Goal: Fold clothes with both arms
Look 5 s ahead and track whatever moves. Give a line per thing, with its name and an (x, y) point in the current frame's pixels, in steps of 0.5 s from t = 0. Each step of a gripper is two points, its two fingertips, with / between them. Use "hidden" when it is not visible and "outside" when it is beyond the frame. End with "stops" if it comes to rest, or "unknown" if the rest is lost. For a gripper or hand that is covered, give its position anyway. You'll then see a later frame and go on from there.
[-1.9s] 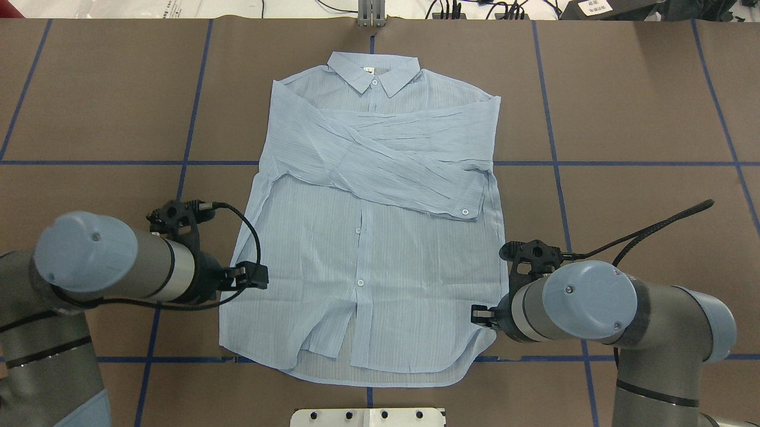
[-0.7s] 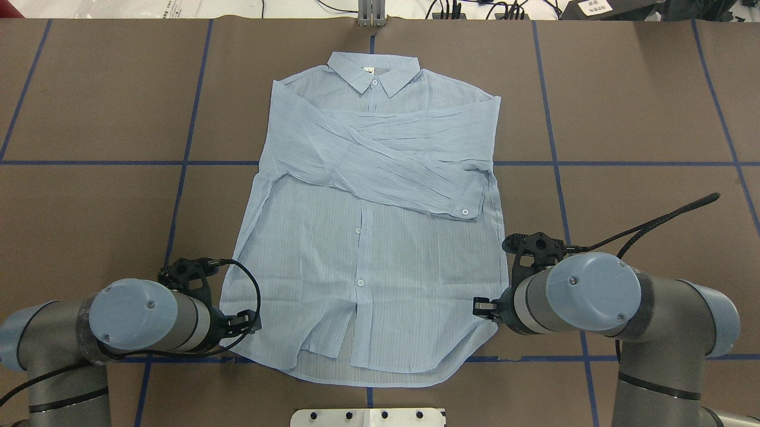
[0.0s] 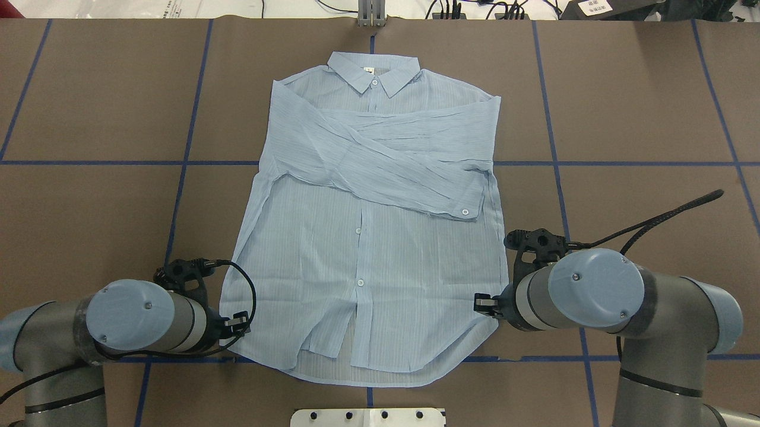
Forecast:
light blue shirt: (372, 229) (372, 228) (372, 227) (372, 221) (372, 211) (373, 204) (375, 185) (377, 166) (379, 153) (381, 139) (382, 136)
robot's left gripper: (212, 337)/(243, 329) (221, 336)/(236, 333) (231, 335)/(232, 335) (224, 318)/(225, 318) (219, 307)/(220, 307) (225, 306)/(226, 306) (232, 263)/(232, 262) (247, 184)/(247, 184) (264, 112)/(265, 112) (270, 83)/(271, 83) (265, 84)/(265, 84)
robot's right gripper: (496, 313)/(496, 313) (496, 309)/(496, 309) (497, 306)/(497, 306) (498, 295)/(498, 295) (503, 284)/(503, 284) (507, 275)/(507, 275) (520, 245)/(520, 245) (515, 185)/(515, 185) (518, 117)/(518, 117) (517, 88)/(517, 88) (520, 83)/(520, 83)

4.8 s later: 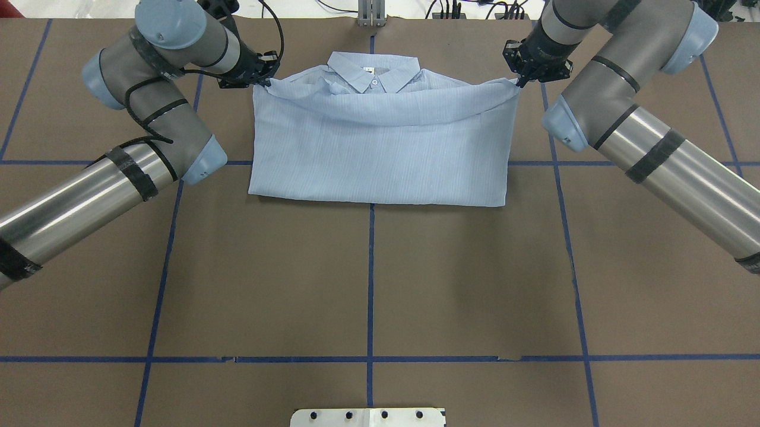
light blue shirt: (381, 136) (383, 134) (380, 138) (380, 138) (380, 138) (380, 138) (380, 138) (387, 142) (403, 154) (426, 186) (447, 233)
robot's left gripper: (266, 83)/(267, 83) (265, 84)/(266, 83) (263, 83)/(271, 80) (239, 78)/(275, 64) (233, 82)/(271, 68) (230, 85)/(268, 70) (226, 88)/(264, 73) (223, 91)/(260, 76) (224, 88)/(262, 73) (220, 94)/(258, 79) (223, 98)/(260, 84)
robot's right gripper: (519, 83)/(519, 83) (524, 83)/(524, 83) (520, 83)/(527, 85) (503, 87)/(540, 98) (487, 150)/(526, 162) (477, 185)/(516, 195) (483, 193)/(507, 199) (496, 198)/(496, 198) (544, 238)/(544, 238) (551, 368)/(552, 368) outside

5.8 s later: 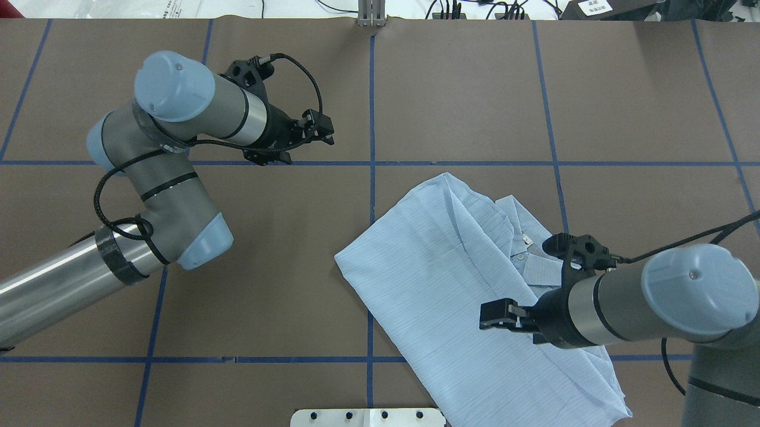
light blue shirt: (481, 306) (481, 306) (481, 306) (481, 306) (478, 301) (425, 265) (398, 236) (380, 209) (373, 200) stops
robot's left gripper: (290, 156)/(329, 140) (329, 233)/(367, 217) (327, 260)/(361, 247) (336, 260)/(355, 253) (339, 241)/(340, 241) (300, 168)/(301, 168) (314, 105)/(315, 105) (313, 85)/(313, 85) (293, 78)/(295, 77) (254, 77)/(281, 65) (214, 94)/(252, 80)
robot's right gripper: (483, 327)/(532, 340) (481, 264)/(528, 282) (483, 256)/(529, 275) (484, 255)/(530, 273) (486, 253)/(532, 271) (489, 244)/(535, 263) (491, 238)/(536, 256) (489, 236)/(535, 254) (476, 232)/(521, 249) (441, 226)/(486, 240) (411, 246)/(458, 248)

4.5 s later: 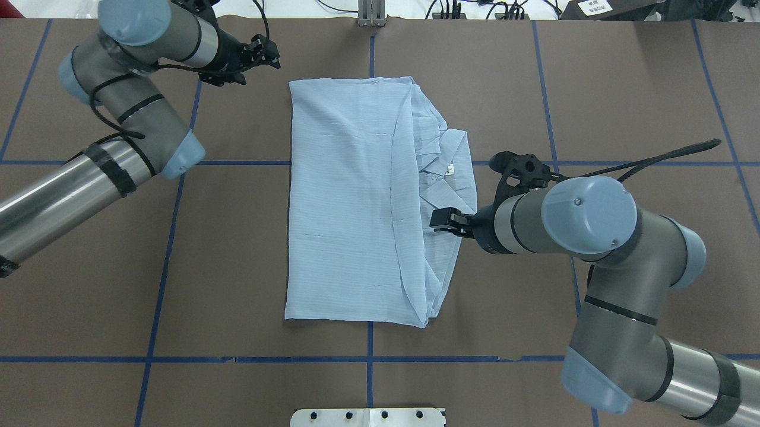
robot's left gripper: (249, 79)/(277, 66) (213, 95)/(251, 81) (211, 100)/(251, 86) (212, 102)/(252, 88) (212, 103)/(252, 89) (219, 109)/(259, 95) (224, 113)/(263, 100) (232, 125)/(271, 111) (266, 197)/(306, 180) (291, 287)/(333, 270) (276, 310)/(318, 295)
robot's right gripper: (439, 227)/(483, 240) (408, 248)/(455, 248) (392, 273)/(436, 264) (401, 288)/(444, 277) (403, 292)/(446, 281) (432, 290)/(475, 278) (488, 281)/(533, 267) (464, 259)/(510, 246) (454, 262)/(501, 251) (446, 264)/(494, 256) (442, 263)/(491, 256)

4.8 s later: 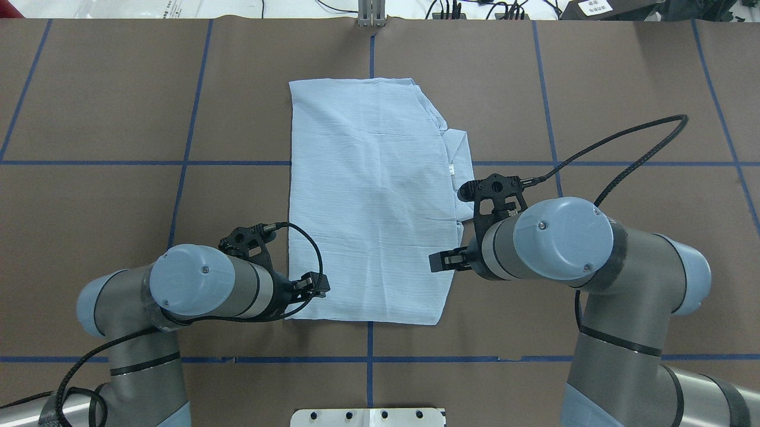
robot's left gripper: (280, 307)/(323, 291) (277, 313)/(316, 298) (279, 314)/(316, 300) (282, 316)/(314, 304) (290, 314)/(310, 307) (299, 311)/(304, 309) (302, 309)/(303, 309) stops
robot's right gripper: (443, 263)/(491, 256) (441, 263)/(490, 256) (441, 263)/(489, 256) (441, 262)/(489, 255) (441, 262)/(490, 255) (442, 262)/(490, 255) (435, 274)/(484, 273) (409, 294)/(455, 311) (403, 292)/(443, 316) (409, 296)/(447, 321) (409, 298)/(448, 324)

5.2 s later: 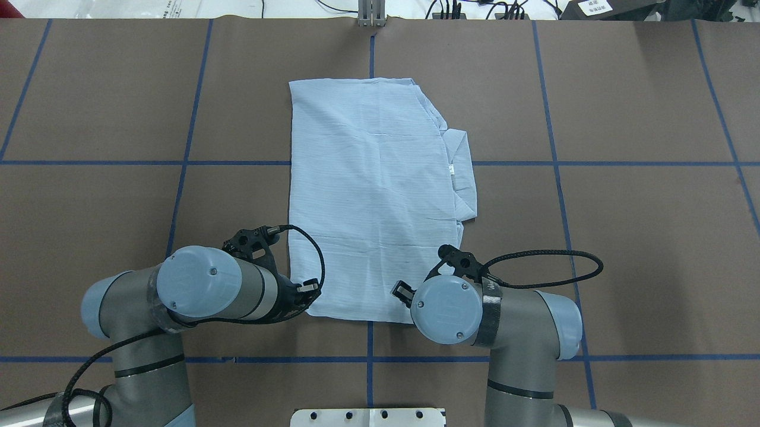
light blue shirt: (373, 202) (373, 202) (373, 202) (373, 202) (374, 204) (376, 213) (373, 262) (370, 256) (372, 241) (374, 230) (370, 221)
robot's left gripper: (304, 303)/(304, 303) (303, 303)/(304, 303) (302, 303)/(303, 302) (302, 302)/(303, 302) (307, 299)/(308, 298) (312, 321)/(313, 321) (308, 380)/(308, 379) (299, 349)/(300, 349) (291, 271)/(292, 271) (289, 200)/(289, 200) (283, 164)/(284, 164)
robot's right gripper: (409, 299)/(447, 324) (412, 302)/(442, 321) (416, 307)/(430, 315) (416, 309)/(417, 310) (424, 308)/(425, 308) (426, 322)/(427, 323) (428, 355)/(429, 355) (430, 311)/(431, 311) (425, 239)/(426, 240) (410, 188)/(411, 189) (403, 154)/(404, 155)

